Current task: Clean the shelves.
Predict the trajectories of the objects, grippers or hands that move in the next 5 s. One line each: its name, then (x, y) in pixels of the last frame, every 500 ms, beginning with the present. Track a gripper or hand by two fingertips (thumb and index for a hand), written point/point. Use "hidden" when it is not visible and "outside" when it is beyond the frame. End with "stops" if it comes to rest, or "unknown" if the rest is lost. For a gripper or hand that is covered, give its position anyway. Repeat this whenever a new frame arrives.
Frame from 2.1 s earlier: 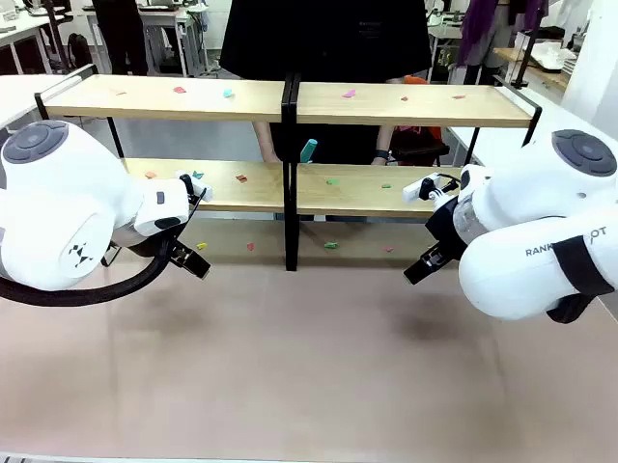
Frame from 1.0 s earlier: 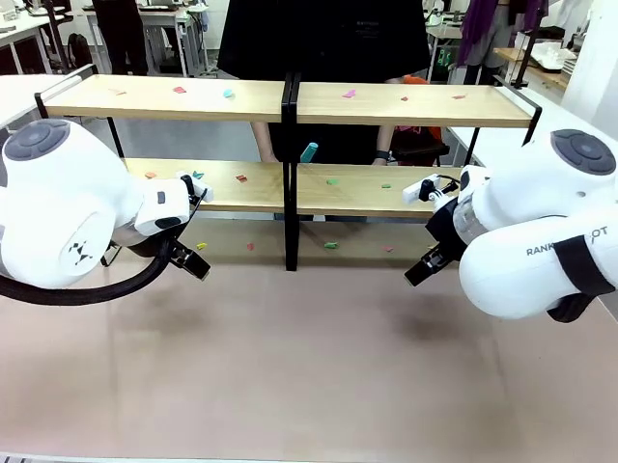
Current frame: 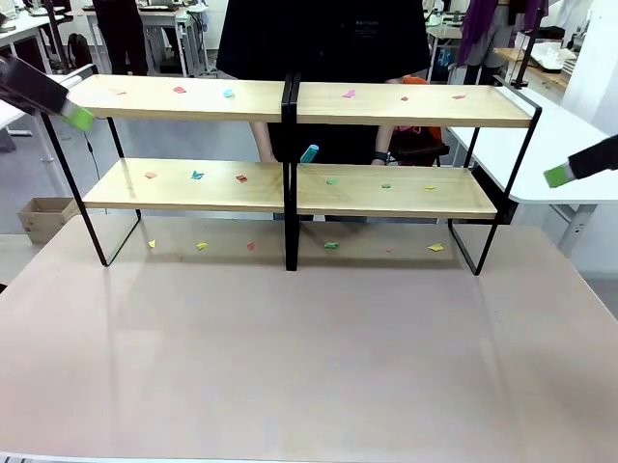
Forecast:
turquoise microfiber duster: (305, 160) (313, 165) (343, 123) (372, 81) (392, 64) (413, 46) (416, 42) (422, 36) (418, 32) (416, 31) (414, 29)
hand on the right: (365, 178)/(371, 190) (365, 177)/(371, 189) (363, 142)/(364, 155) (372, 106)/(365, 116) (391, 83)/(375, 90) (409, 60)/(384, 64) (413, 58)/(389, 62) (423, 53)/(395, 57) (422, 51)/(393, 54) (421, 50)/(391, 53) (419, 47)/(386, 48)
robot's left gripper: (73, 117)/(25, 100) (23, 84)/outside (41, 58)/outside (63, 50)/(14, 30) stops
robot's right gripper: (601, 161)/(555, 173) outside/(567, 111) (616, 73)/(562, 89) (612, 78)/(558, 93) (612, 78)/(558, 93) (608, 82)/(555, 97) (547, 57)/(511, 27) (508, 49)/outside (454, 64)/outside (435, 43)/(432, 19) (429, 36)/(428, 35)

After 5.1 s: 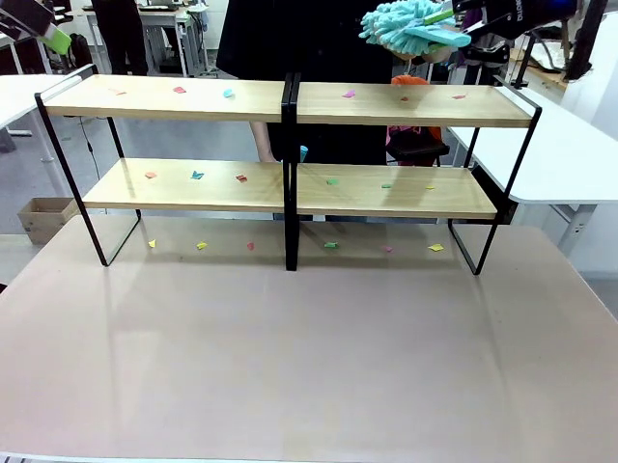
turquoise microfiber duster: (413, 28) (413, 30) (458, 8) (535, 32) (550, 55) (550, 74) (550, 85) (531, 75) (438, 33) (373, 23) (323, 13)
turquoise microfiber duster: (292, 178) (294, 181) (295, 183) (289, 189) (289, 188) (291, 185) (302, 172) (323, 150) (325, 147) (321, 108) (318, 56)
hand on the left: (280, 174)/(274, 185) (283, 176)/(277, 187) (287, 180)/(281, 191) (278, 200)/(273, 213) (275, 198)/(270, 211) (275, 190)/(270, 203) (287, 174)/(283, 186) (311, 144)/(309, 155) (307, 107)/(304, 117) (293, 71)/(294, 79) (302, 29)/(310, 29)
hand on the right: (419, 46)/(384, 46) (410, 50)/(364, 44) (394, 149)/(386, 159) (384, 199)/(387, 212) (377, 197)/(381, 209) (371, 187)/(375, 199) (352, 165)/(351, 177) (321, 133)/(311, 145) (321, 138)/(317, 152) (351, 161)/(356, 176) (359, 176)/(363, 187)
robot's right gripper: (430, 41)/(428, 30) (429, 40)/(427, 32) (464, 21)/(462, 12) outside outside outside outside outside (527, 30)/(522, 24) (460, 31)/(452, 27) (363, 21)/(354, 18)

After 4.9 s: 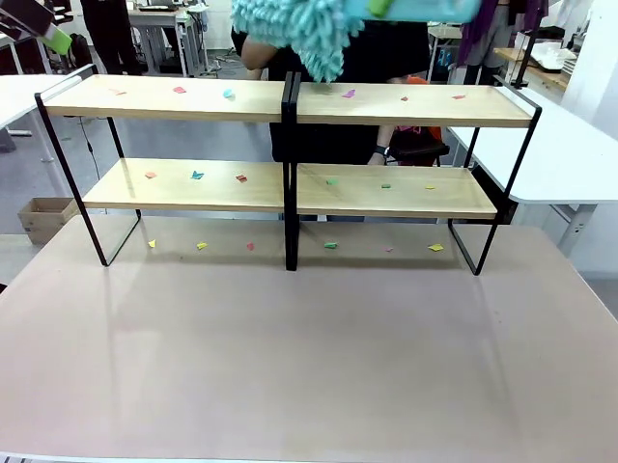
turquoise microfiber duster: (338, 10) (273, 19) (285, 59) (342, 125) (362, 144) (327, 95) (292, 46) (286, 42) (280, 31) (247, 75) (179, 85)
turquoise microfiber duster: (321, 50) (351, 63) (401, 62) (445, 58) (443, 78) (372, 132) (302, 187) hidden hidden hidden hidden
pale orange paper scrap: (118, 93) (118, 93) (118, 93) (118, 93) (118, 93) (118, 93) (118, 93) (118, 93) (118, 93) (118, 93) (105, 93)
red paper scrap: (180, 90) (180, 90) (180, 90) (180, 90) (180, 90) (180, 90) (180, 90) (180, 90) (180, 90) (180, 90) (139, 90)
pink paper scrap: (349, 94) hidden hidden hidden hidden hidden (445, 233) stops
small red paper scrap: (405, 98) (405, 98) hidden hidden hidden hidden (476, 232) stops
red paper scrap: (459, 96) (459, 96) hidden hidden hidden hidden (464, 189) stops
hand on the left: (304, 24)/(312, 24) (329, 47)/(341, 34) (366, 53)/(380, 35) (394, 49)/(409, 38) (391, 67)/(404, 63) (343, 119)/(348, 122) (295, 171)/(291, 181) (280, 191)/(274, 203) (274, 206)/(268, 219) (274, 206)/(269, 219) (282, 167)/(280, 178)
hand on the right: (361, 176)/(365, 187) (365, 176)/(369, 187) outside outside outside outside (375, 179)/(379, 191) (376, 190)/(380, 202) (380, 208)/(385, 221) (380, 191)/(385, 205) (371, 182)/(375, 193)
robot's right gripper: (386, 20)/(377, 16) (298, 41)/(288, 38) (525, 48)/(528, 42) (616, 157)/outside (568, 120)/(576, 120) (460, 77)/(459, 75) (339, 41)/(330, 39) (329, 59)/(319, 58) (309, 49)/(300, 48) (267, 95)/(258, 94) (197, 103)/(188, 101)

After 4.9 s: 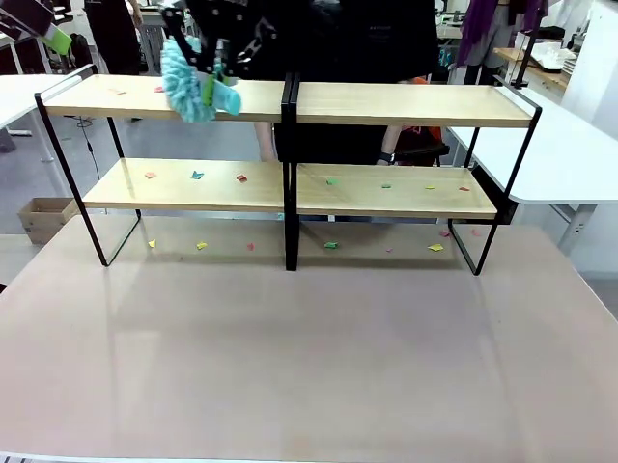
turquoise microfiber duster: (195, 83) (116, 93) (101, 42) (154, 31) (295, 0) (348, 53) (464, 214) (520, 297) (517, 265) (517, 265) (495, 237)
turquoise microfiber duster: hidden (313, 166) (323, 108) (313, 143) (365, 150) (436, 154) (440, 151) (365, 163) (297, 198) (280, 198) hidden
pale orange paper scrap: (118, 93) (53, 94) (99, 241) stops
red paper scrap: (160, 90) (55, 94) (125, 246) stops
red paper scrap: (464, 189) (464, 189) (464, 189) (464, 189) (464, 189) (486, 191) (490, 254) hidden hidden hidden hidden
green paper scrap: (332, 181) (332, 181) (332, 181) (332, 181) (388, 186) hidden (480, 244) (480, 244) hidden hidden hidden
green paper scrap: (386, 186) (386, 186) (386, 186) (386, 186) (396, 185) hidden (481, 245) (481, 245) hidden hidden hidden
yellow paper scrap: (430, 187) (430, 187) (430, 187) (430, 187) (430, 187) hidden (478, 242) (478, 242) hidden hidden hidden
hand on the left: (280, 181)/(275, 193) (290, 111)/(297, 118) (286, 78)/(300, 68) (311, 92)/(323, 98) (355, 108)/(367, 114) (396, 116)/(411, 122) (398, 113)/(412, 120) (336, 135)/(342, 145) (286, 184)/(281, 196) (270, 205)/(266, 217) (264, 206)/(260, 219)
hand on the right: (369, 181)/(373, 193) (379, 183)/(382, 195) (375, 177)/(379, 189) (379, 176)/(382, 187) (381, 175)/(385, 186) (382, 174)/(386, 185) outside (381, 176)/(385, 187) (376, 179)/(380, 191) (369, 183)/(373, 195) (369, 195)/(373, 206)
robot's right gripper: (212, 103)/(203, 102) (146, 110)/(136, 108) (153, 64)/(144, 60) (212, 41)/(204, 37) outside (470, 13)/(464, 0) outside outside outside outside outside

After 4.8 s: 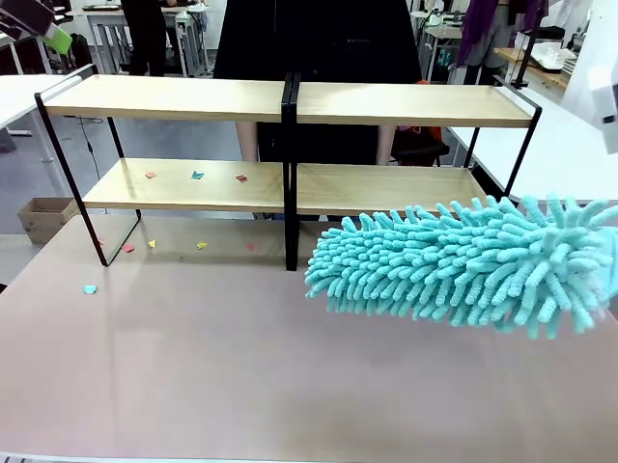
turquoise microfiber duster: (517, 265) (463, 195) (430, 186) (386, 183) (323, 187) (314, 194) (305, 201) (289, 198) (269, 187) (254, 187) (227, 188)
turquoise microfiber duster: hidden hidden hidden (288, 198) hidden hidden hidden (212, 207) (170, 206) (175, 203) (223, 198)
red paper scrap: (128, 249) (128, 249) (128, 249) (128, 249) (128, 249) (128, 249) (128, 249) (128, 249) (122, 248) (112, 247) (111, 246)
yellow paper scrap: (152, 244) (152, 244) (152, 244) (152, 244) (152, 244) (152, 244) (152, 244) (147, 243) (139, 242) hidden hidden
hand on the left: (263, 206)/(258, 219) (267, 206)/(264, 219) outside outside (251, 96)/(241, 108) (251, 116)/(240, 126) (252, 136)/(239, 144) (238, 148)/(224, 155) (211, 153)/(195, 157) (200, 158)/(185, 159) outside
hand on the right: (369, 195)/(373, 206) outside outside outside outside outside outside outside outside (355, 172)/(359, 184) (353, 174)/(357, 186)
robot's left gripper: (64, 47)/(14, 26) (70, 37)/(22, 16) (2, 131)/outside outside outside outside outside stops
robot's right gripper: outside (606, 229)/(605, 221) (502, 199)/(499, 193) (488, 215)/(485, 210) (374, 222)/(368, 218) (337, 235)/(329, 232) (341, 232)/(334, 229) (335, 231)/(328, 228) (292, 216)/(284, 214) (279, 227)/(272, 226) (251, 226)/(243, 226)

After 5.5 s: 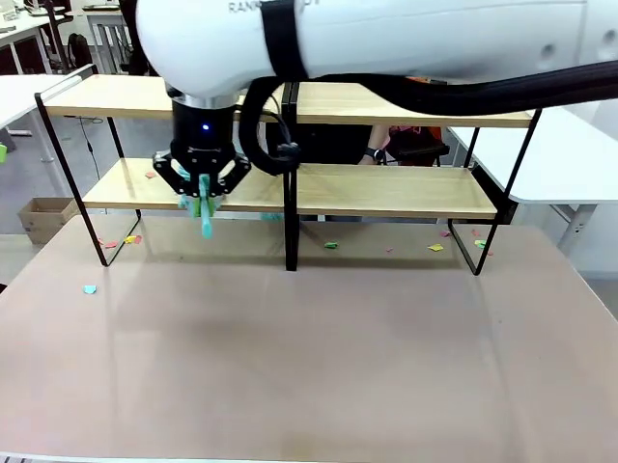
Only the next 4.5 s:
turquoise microfiber duster: (201, 189) (148, 185) (102, 173) (144, 173) (238, 186) (369, 200) (491, 216) (521, 223) stops
turquoise microfiber duster: (270, 193) (271, 197) hidden hidden hidden (312, 177) (332, 192) (394, 215) (409, 204) (382, 182)
orange paper scrap: (151, 175) hidden (105, 244) stops
green paper scrap: (331, 245) (331, 245) (331, 245) (331, 245) (331, 245) (331, 245) (362, 251) hidden hidden hidden
hand on the left: outside (257, 184)/(251, 197) (256, 204)/(248, 213) (266, 190)/(258, 198) (281, 153)/(277, 164) (297, 134)/(302, 139) (324, 154)/(336, 152) (367, 158)/(380, 157) (368, 156)/(382, 155) (337, 159)/(350, 157)
hand on the right: (351, 176)/(355, 187) (350, 183)/(354, 194) (357, 202)/(362, 213) outside outside outside outside outside outside outside
robot's right gripper: (210, 215)/(202, 215) (167, 211)/(159, 212) (108, 200)/(99, 201) (136, 177)/(127, 177) (227, 197)/(219, 195) (471, 214)/(467, 211) outside outside outside outside

